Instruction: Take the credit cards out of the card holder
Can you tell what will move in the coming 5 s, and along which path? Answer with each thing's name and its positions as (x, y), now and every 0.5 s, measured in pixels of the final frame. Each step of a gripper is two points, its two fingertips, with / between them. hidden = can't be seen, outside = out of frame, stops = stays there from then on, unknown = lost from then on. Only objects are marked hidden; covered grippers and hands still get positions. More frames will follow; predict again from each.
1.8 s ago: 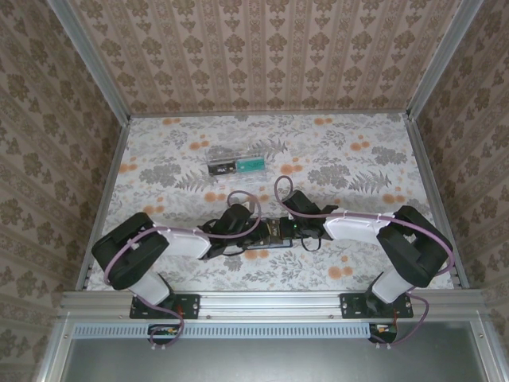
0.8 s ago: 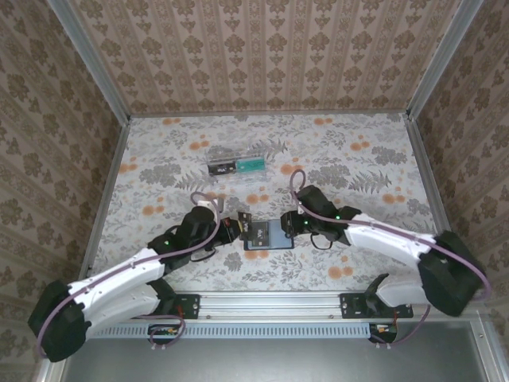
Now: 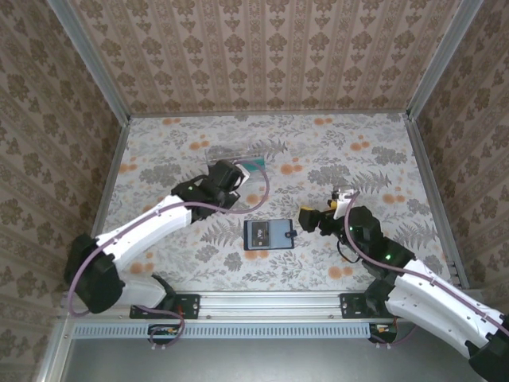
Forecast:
black VIP card: (228, 196) (224, 189) (222, 185) hidden hidden hidden hidden hidden hidden hidden hidden
robot's left gripper: (223, 188)/(223, 188) (220, 176)/(220, 176) (224, 170)/(224, 170) (223, 172)/(223, 172) (223, 170)/(223, 170) (225, 169)/(225, 169) (224, 168)/(224, 168) stops

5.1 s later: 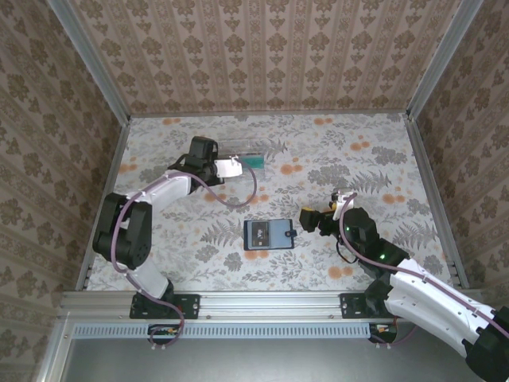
robot's left gripper: (220, 167)/(220, 168) (220, 167)/(220, 168) (219, 161)/(219, 164) (220, 166)/(220, 167) (220, 168)/(220, 169) (220, 162)/(220, 162) (223, 162)/(223, 162) (226, 160)/(226, 162) (226, 155)/(226, 161) (215, 133)/(219, 139) (185, 173)/(214, 176)
robot's right gripper: (304, 208)/(329, 204) (304, 208)/(330, 204) (304, 207)/(330, 204) (304, 208)/(329, 204) (304, 207)/(330, 203) (306, 206)/(331, 202) (306, 207)/(331, 204) (306, 207)/(331, 204) (306, 207)/(331, 204) (304, 210)/(328, 206) (291, 217)/(309, 212)

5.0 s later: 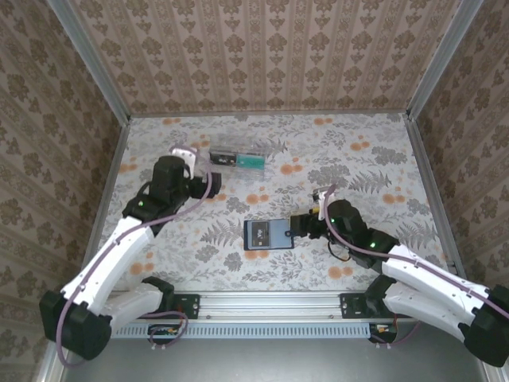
robot's left gripper: (185, 172)/(214, 175) (224, 227)/(236, 225) (244, 232)/(250, 230) (247, 231)/(254, 230) (249, 234)/(256, 232) (250, 235)/(255, 234) (251, 237)/(253, 236) (252, 236)/(254, 235) stops
robot's right gripper: (291, 217)/(309, 212) (276, 228)/(281, 227) (268, 235)/(271, 235) (266, 236)/(268, 235) (266, 236)/(268, 235) (265, 235)/(269, 235) (269, 232)/(273, 232) (270, 233)/(272, 233) (270, 231)/(274, 232) (290, 226)/(295, 225) (292, 231)/(297, 231)

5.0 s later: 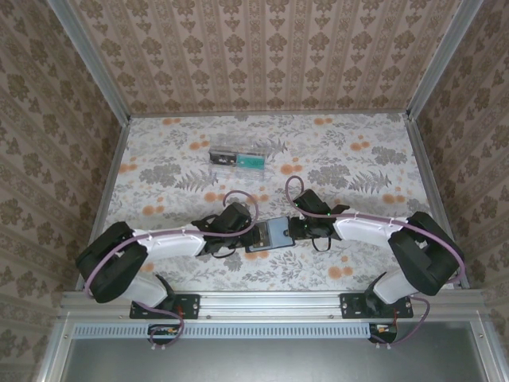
blue card holder: (269, 234) (270, 233) (270, 233) (270, 233) (270, 233) (270, 233) (270, 233) (276, 232) stops
black VIP card: (261, 235) (266, 233) (266, 233) (266, 233) (266, 233) (266, 233) (268, 233) (273, 231) (274, 230) (274, 230) (280, 229)
robot's left gripper: (249, 237)/(257, 236) (254, 237)/(261, 235) (255, 236)/(262, 235) (256, 237)/(262, 236) (256, 237)/(262, 236) (256, 237)/(262, 236) (256, 237)/(261, 236) (256, 238)/(261, 237) (255, 237)/(260, 236) (261, 235)/(264, 234) (262, 235)/(262, 235)
robot's right gripper: (292, 231)/(297, 231) (291, 231)/(296, 231) (289, 230)/(295, 230) (280, 227)/(285, 227) (274, 232)/(277, 232) (272, 233)/(274, 233) (275, 232)/(276, 232) (282, 230)/(282, 230) (283, 229)/(283, 229) (283, 229)/(283, 229) (288, 229)/(288, 229)

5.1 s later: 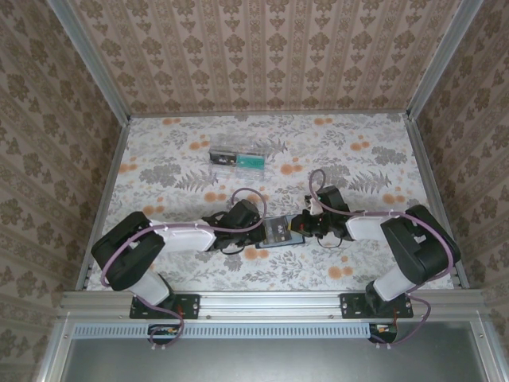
black VIP card: (281, 229) (285, 228) (285, 230) (284, 232) (283, 232) (282, 233) (282, 231) (285, 217) (284, 202) (283, 200) (280, 199)
robot's left gripper: (262, 235)/(262, 235) (261, 235)/(263, 234) (260, 232)/(264, 232) (265, 227)/(269, 227) (273, 235)/(275, 235) (273, 236)/(275, 236) (270, 235)/(274, 234) (259, 220)/(269, 219) (273, 201)/(279, 201) stops
robot's right gripper: (289, 228)/(289, 228) (295, 226)/(296, 226) (292, 230)/(292, 230) (292, 231)/(292, 231) (290, 232)/(291, 232) (286, 233)/(288, 234) (285, 231)/(285, 231) (291, 216)/(291, 216) (291, 202)/(291, 202) stops

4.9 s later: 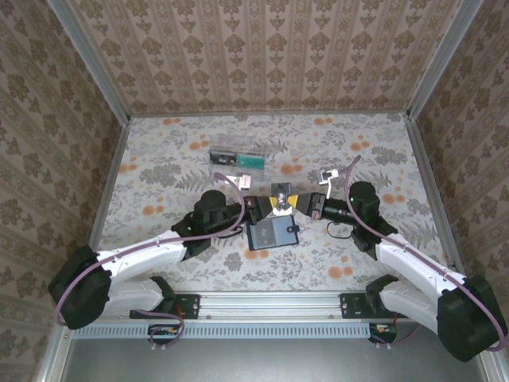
black VIP card: (282, 199) (276, 200) (238, 192) (222, 189) (212, 185) (217, 173) (222, 163) (223, 160) stops
robot's left gripper: (274, 201)/(276, 201) (269, 201)/(269, 201) (234, 184)/(234, 184) (220, 175)/(220, 175) (218, 171)/(218, 171) (223, 160)/(223, 160) (221, 161)/(221, 161) (221, 162)/(221, 162) (219, 157)/(219, 165) (218, 151)/(218, 159) (213, 139)/(217, 158)
robot's right gripper: (288, 200)/(288, 200) (286, 204)/(296, 205) (292, 205)/(307, 205) (299, 203)/(315, 201) (301, 204)/(318, 202) stops

